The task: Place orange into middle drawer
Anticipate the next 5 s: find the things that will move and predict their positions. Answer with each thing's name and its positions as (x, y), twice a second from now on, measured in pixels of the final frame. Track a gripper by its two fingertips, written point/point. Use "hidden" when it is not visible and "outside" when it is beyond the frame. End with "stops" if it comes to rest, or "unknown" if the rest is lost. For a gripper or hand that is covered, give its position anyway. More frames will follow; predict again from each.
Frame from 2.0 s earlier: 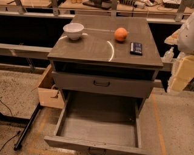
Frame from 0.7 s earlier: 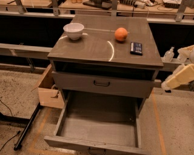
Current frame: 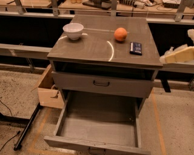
orange: (121, 35) (121, 35) (121, 35) (121, 35) (121, 35) (121, 35) (121, 35) (121, 35) (121, 35) (121, 35) (125, 31)
robot gripper with padded fingers: (161, 60)/(189, 32) (156, 51)/(188, 25) (147, 48)/(178, 26) (139, 47)/(167, 27) (130, 45)/(156, 27) (122, 44)/(147, 27) (116, 43)/(140, 27) (113, 41)/(135, 27) (111, 38)/(130, 28) (114, 37)/(123, 31) (118, 35)/(126, 28)

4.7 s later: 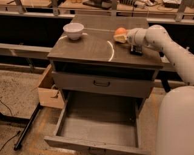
orange: (121, 35) (127, 30) (128, 32) (128, 38) (127, 44) (122, 60) (117, 75) (111, 89) (104, 98) (100, 105) (99, 108)
robot gripper with padded fingers: (115, 38)/(122, 31) (120, 33)/(128, 26) (121, 37)/(130, 28) (121, 43)/(131, 33) (121, 50)/(131, 38) (117, 67)/(124, 52) (113, 85)/(118, 66) (108, 99)/(111, 79) (102, 108)/(104, 88) (97, 115)/(100, 96) (96, 117)/(99, 100)

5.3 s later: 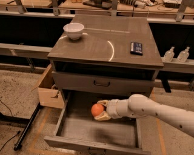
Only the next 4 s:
orange: (98, 110) (97, 115) (96, 120) (95, 123) (95, 125) (95, 125) (95, 126) (98, 129) (97, 127)
robot gripper with padded fingers: (95, 118)/(99, 102) (94, 122)/(98, 108) (94, 127)/(97, 114) (93, 130)/(96, 116) (92, 131)/(95, 118) (92, 132)/(96, 119) (92, 133)/(97, 120) (95, 136)/(103, 115) (101, 130)/(106, 117)

